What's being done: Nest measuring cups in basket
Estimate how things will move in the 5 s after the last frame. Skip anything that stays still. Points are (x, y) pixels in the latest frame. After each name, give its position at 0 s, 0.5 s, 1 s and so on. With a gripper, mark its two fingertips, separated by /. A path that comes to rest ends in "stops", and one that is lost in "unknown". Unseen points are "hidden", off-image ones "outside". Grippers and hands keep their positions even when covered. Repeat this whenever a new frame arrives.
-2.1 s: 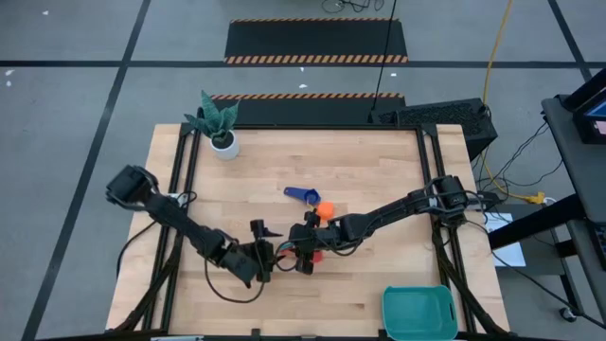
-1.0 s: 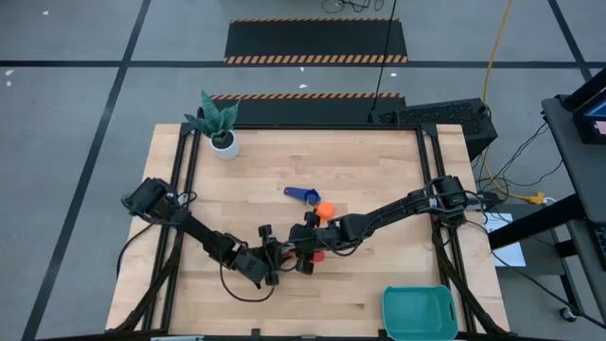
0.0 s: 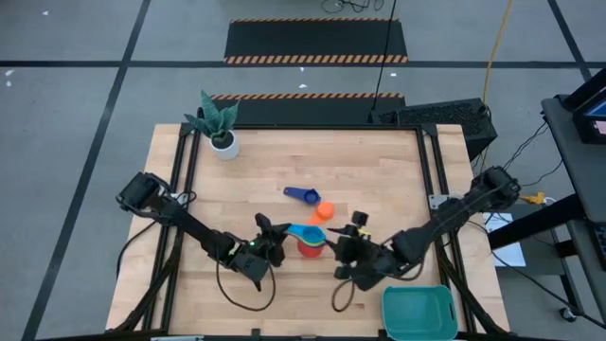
light blue measuring cup: (308, 234) (309, 235) (310, 240) (307, 246) (305, 246) (309, 240) (309, 237) (308, 237) (309, 237) (314, 241) (324, 250)
yellow measuring cup: (308, 238) (309, 238) (310, 243) (307, 249) (305, 249) (309, 243) (309, 240) (308, 240) (309, 240) (313, 243) (323, 253)
red measuring cup: (306, 246) (306, 246) (306, 249) (306, 251) (305, 250) (309, 244) (309, 241) (308, 241) (309, 241) (313, 245) (323, 254)
robot's left gripper: (291, 225)/(291, 228) (292, 226)/(293, 228) (293, 229)/(293, 233) (291, 231)/(292, 245) (286, 232)/(288, 246) (301, 210)/(304, 223) (306, 207)/(307, 221) (291, 196)/(294, 210) (291, 216)/(291, 228) (312, 234)/(311, 239) (317, 244)/(315, 250)
robot's right gripper: (324, 238)/(328, 228) (334, 232)/(337, 223) (333, 233)/(337, 224) (333, 233)/(337, 224) (331, 233)/(334, 224) (320, 224)/(322, 215) (320, 217)/(321, 208) (316, 206)/(318, 197) (321, 225)/(321, 216) (329, 239)/(328, 230) (333, 236)/(333, 227)

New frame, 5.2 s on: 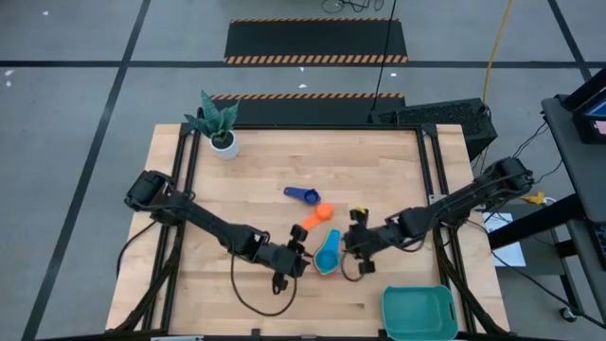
light blue measuring cup: (328, 254) (328, 254) (322, 255) (313, 258) stops
yellow measuring cup: (327, 257) (327, 257) (321, 258) (312, 260) stops
red measuring cup: (327, 258) (327, 258) (321, 259) (312, 261) stops
orange measuring cup: (319, 215) (319, 215) (319, 215) (319, 215) (319, 215) (319, 215) (319, 215) (321, 212) (320, 206) (321, 197) (314, 205)
robot's left gripper: (313, 255)/(310, 260) (311, 252)/(309, 258) (298, 226)/(297, 232) (287, 221)/(287, 227) (297, 227)/(294, 235) (302, 218)/(297, 227) (308, 217)/(302, 226) (305, 221)/(302, 226) (306, 219)/(306, 219) (305, 209)/(305, 209) (297, 223)/(297, 224)
robot's right gripper: (342, 248)/(341, 239) (351, 260)/(351, 251) (335, 273)/(334, 264) (325, 281)/(323, 272) (341, 264)/(339, 254) (345, 264)/(343, 254) (346, 263)/(344, 254) (346, 263)/(345, 254) (343, 258)/(342, 249) (329, 243)/(330, 233) (315, 246)/(315, 236)

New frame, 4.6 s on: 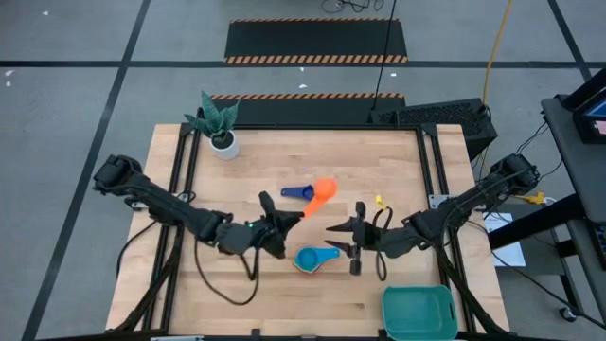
orange measuring cup: (321, 195) (312, 207) (318, 229) (326, 240) (337, 233) (346, 226) (335, 228) (323, 241) (317, 251) (320, 253) (322, 254)
robot's left gripper: (305, 213)/(305, 213) (296, 228)/(296, 228) (301, 248)/(301, 248) (302, 265)/(302, 266) (316, 250)/(316, 250) (317, 227)/(322, 238) (291, 200)/(297, 217) (300, 217)/(303, 231) (307, 225)/(311, 244) (309, 228)/(313, 249) (311, 228)/(314, 246)
robot's right gripper: (326, 241)/(327, 231) (313, 254)/(312, 243) (312, 258)/(309, 241) (327, 261)/(322, 242) (329, 256)/(325, 242) (326, 241)/(326, 241) (327, 238)/(327, 237) (317, 249)/(317, 249) (315, 263)/(315, 263) (318, 265)/(318, 265) (321, 268)/(321, 268)

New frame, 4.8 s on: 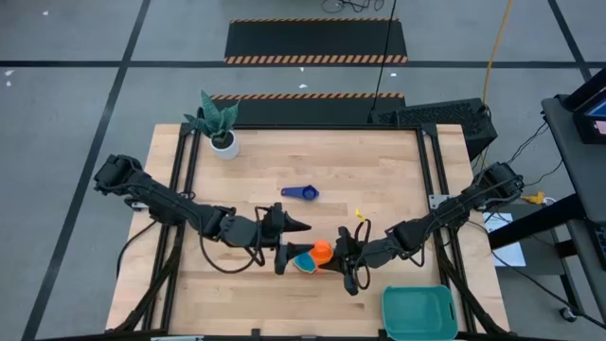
orange measuring cup: (321, 254) (322, 255) (324, 256) (320, 247) (316, 238) (314, 231) (313, 232) (310, 233) (289, 230) (283, 224) (291, 242)
robot's left gripper: (312, 228)/(315, 246) (313, 226)/(315, 244) (313, 225)/(316, 244) (313, 221)/(316, 241) (313, 220)/(315, 239) (314, 216)/(316, 227) (314, 224)/(314, 229) (310, 229)/(310, 229) (289, 228)/(289, 228) (275, 218)/(275, 219) (283, 239)/(283, 239)
robot's right gripper: (319, 266)/(319, 266) (322, 270)/(322, 270) (322, 267)/(322, 267) (319, 259)/(319, 259) (315, 248)/(315, 248) (313, 242)/(313, 242) (313, 242)/(313, 242) (313, 241)/(313, 237) (324, 237)/(326, 220) (324, 250)/(328, 233) (322, 270)/(322, 252)

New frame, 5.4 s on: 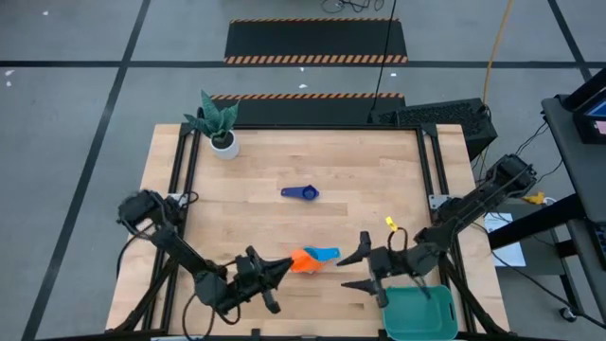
orange measuring cup: (306, 261) (324, 260) (330, 258) (336, 256) (340, 255) (342, 255) (345, 255) (342, 257) (337, 260) (321, 265) (316, 273)
robot's left gripper: (292, 259)/(293, 259) (309, 258)/(309, 258) (312, 257)/(312, 257) (321, 257)/(321, 257) (322, 260)/(322, 260) (322, 260)/(322, 260) (327, 255)/(327, 255) (327, 258)/(327, 259) (302, 250)/(312, 269) (289, 247)/(303, 267) (290, 246)/(304, 266)
robot's right gripper: (341, 285)/(337, 266) (351, 270)/(346, 258) (361, 273)/(355, 260) (370, 279)/(361, 262) (368, 277)/(359, 261) (370, 275)/(361, 259) (367, 268)/(361, 256) (365, 263)/(365, 262) (363, 267)/(362, 267) (346, 267)/(346, 267) (336, 273)/(336, 273)

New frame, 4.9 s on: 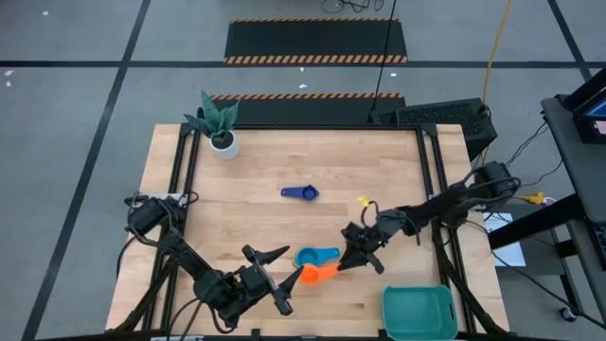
orange measuring cup: (316, 274) (313, 268) (312, 265) (312, 262) (312, 259) stops
robot's left gripper: (290, 246)/(304, 266) (288, 252)/(301, 272) (288, 255)/(300, 276) (289, 256)/(301, 277) (289, 256)/(301, 277) (289, 257)/(301, 278) (289, 257)/(301, 278) (290, 258)/(303, 279) (288, 248)/(303, 266) (294, 225)/(312, 237) (333, 210)/(347, 224)
robot's right gripper: (338, 268)/(338, 268) (333, 265)/(333, 265) (332, 256)/(332, 256) (331, 253)/(331, 253) (330, 251)/(330, 250) (330, 250)/(330, 249) (336, 250)/(335, 246) (337, 250)/(335, 244) (335, 245)/(333, 237) (362, 250)/(358, 241) (372, 257)/(366, 247)

